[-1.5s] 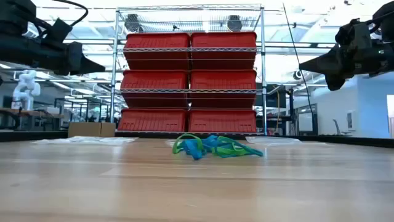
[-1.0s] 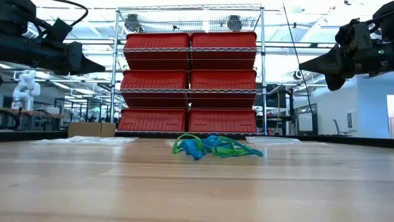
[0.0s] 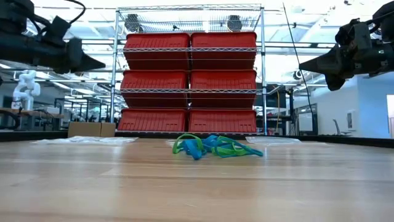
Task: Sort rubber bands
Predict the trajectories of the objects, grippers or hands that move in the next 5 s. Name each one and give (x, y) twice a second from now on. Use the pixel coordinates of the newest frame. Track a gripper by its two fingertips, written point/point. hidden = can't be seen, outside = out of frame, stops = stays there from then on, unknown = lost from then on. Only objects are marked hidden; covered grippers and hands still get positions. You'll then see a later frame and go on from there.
clear zip bag: (85, 141) (85, 141) (85, 141) (85, 141) (85, 141) (85, 141) (106, 135) (156, 104) (187, 95) (196, 92) (205, 89)
robot's left gripper: (107, 66)/(107, 66) (112, 48)/(112, 48) (121, 58)/(121, 58) (103, 110)/(102, 110) (84, 137)/(82, 138) (85, 145)/(81, 149) (109, 128)/(109, 128) (149, 78)/(149, 78) (174, 68)/(174, 68) (180, 68)/(180, 68) (184, 65)/(184, 65)
robot's right gripper: (298, 68)/(298, 68) (298, 68)/(298, 68) (298, 68)/(298, 68) (298, 68)/(298, 68) (298, 67)/(298, 67) (298, 66)/(298, 66) (298, 53)/(298, 53) (297, 45)/(297, 45) (281, 38)/(278, 44) (229, 38)/(228, 44) (199, 56)/(201, 59)

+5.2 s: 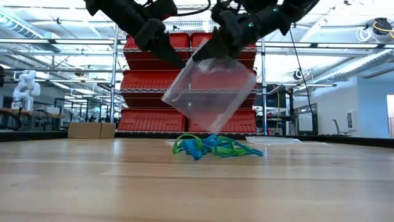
clear zip bag: (209, 88) (211, 83) (216, 59) (221, 34) (220, 24) (217, 28) (217, 30) (215, 40) (209, 56) (204, 72) (206, 80)
robot's left gripper: (184, 65)/(184, 65) (178, 59)/(178, 59) (166, 10)/(166, 10) (158, 9)/(158, 8) (168, 3)/outside (177, 4)/outside (177, 0)/outside (178, 13)/(178, 13) (176, 42)/(176, 42) (176, 43)/(176, 43) (175, 49)/(175, 49)
robot's right gripper: (192, 58)/(194, 61) (194, 57)/(194, 57) (203, 29)/(203, 29) outside outside outside outside (224, 18)/(226, 19) (219, 20)/(221, 24) (238, 29)/(239, 35) (217, 41)/(219, 47)

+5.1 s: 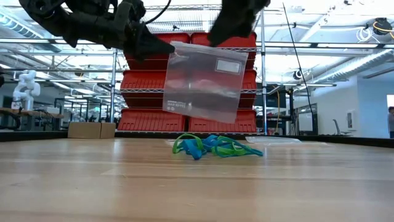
clear zip bag: (205, 82) (204, 88) (200, 90) (197, 91) (202, 95) (215, 100) (211, 99) (209, 99) (205, 97) (202, 96) (202, 95)
robot's left gripper: (174, 50)/(174, 50) (173, 53)/(173, 53) (173, 54)/(173, 54) (173, 53)/(173, 53) (174, 54)/(174, 54) (174, 56)/(174, 56) (189, 61)/(189, 56) (190, 61)/(190, 60) (188, 60)/(188, 60) (184, 54)/(184, 54) (183, 54)/(183, 54)
robot's right gripper: (206, 39)/(210, 46) (176, 47)/(178, 50) (178, 48)/(179, 49) (180, 50)/(180, 50) (193, 61)/(193, 61) (202, 66)/(202, 66) (199, 63)/(199, 63) (198, 62)/(198, 62) (210, 66)/(210, 66) (230, 74)/(230, 74) (246, 77)/(246, 77)

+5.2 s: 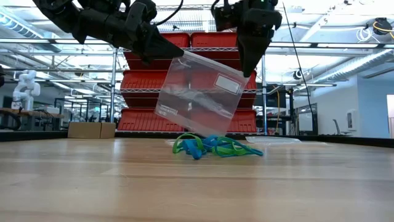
clear zip bag: (202, 94) (201, 95) (199, 96) (188, 97) (185, 96) (194, 97) (198, 98) (197, 99) (197, 98) (199, 94) (198, 89)
robot's left gripper: (183, 54)/(183, 54) (183, 55)/(183, 55) (182, 56)/(182, 56) (183, 55)/(183, 55) (182, 57)/(182, 57) (181, 59)/(181, 59) (181, 59)/(181, 59) (181, 60)/(181, 60) (181, 58)/(181, 58) (182, 53)/(182, 53) (185, 43)/(185, 43)
robot's right gripper: (247, 76)/(246, 76) (220, 45)/(220, 46) (207, 60)/(207, 60) (202, 62)/(202, 62) (201, 65)/(201, 65) (206, 62)/(206, 62) (204, 67)/(204, 67) (200, 76)/(200, 76) (186, 77)/(186, 77) (180, 73)/(185, 77) (207, 62)/(207, 62)

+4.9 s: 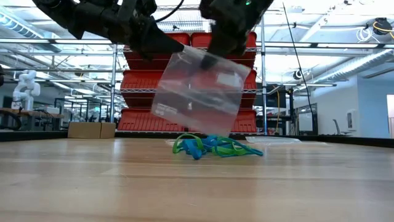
clear zip bag: (201, 91) (190, 81) (182, 78) (180, 79) (200, 70) (207, 82) (196, 92) (190, 90) stops
green rubber band: (233, 146) (233, 146) (233, 146) (233, 146) (233, 146) (233, 146) (233, 146) (233, 146) (233, 146) (233, 142) (227, 117)
robot's left gripper: (184, 48)/(184, 48) (190, 35)/(190, 35) (190, 33)/(190, 33) (190, 34)/(190, 34) (190, 38)/(190, 38) (189, 42)/(189, 42) (180, 53)/(180, 53) (174, 47)/(174, 47) (173, 50)/(173, 50) stops
robot's right gripper: (203, 67)/(204, 69) (194, 67)/(194, 67) (185, 69)/(185, 69) (183, 63)/(189, 70) (195, 42)/(198, 51) (207, 15)/(207, 26) (241, 47)/(234, 63) (223, 112)/(224, 117) (227, 138)/(229, 140) (226, 140)/(226, 140) (224, 105)/(224, 105)

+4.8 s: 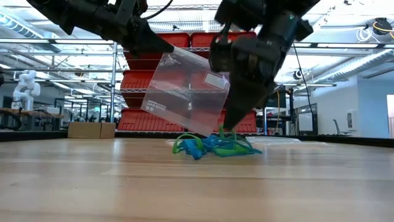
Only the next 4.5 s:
clear zip bag: (188, 91) (189, 90) (191, 89) (193, 86) (194, 85) (195, 85) (196, 84) (195, 84) (195, 83) (203, 78)
green rubber band: (233, 138) (219, 84) (205, 30) (202, 25) (205, 30) (207, 38) (208, 46) (208, 55) (210, 61) (216, 55)
robot's left gripper: (173, 50)/(173, 50) (173, 50)/(173, 50) (173, 47)/(173, 47) (173, 43)/(173, 43) (173, 41)/(173, 41) (173, 40)/(173, 40) (173, 40)/(173, 40) (173, 40)/(173, 40) (173, 40)/(173, 40) (178, 31)/(178, 31)
robot's right gripper: (225, 127)/(225, 128) (219, 66)/(219, 66) (204, 9)/(204, 9) (200, 14)/(200, 14) (203, 22)/(203, 22) (203, 33)/(203, 33) (202, 49)/(202, 49) (201, 47)/(201, 50) (195, 19)/(196, 27) (220, 28)/(219, 29)

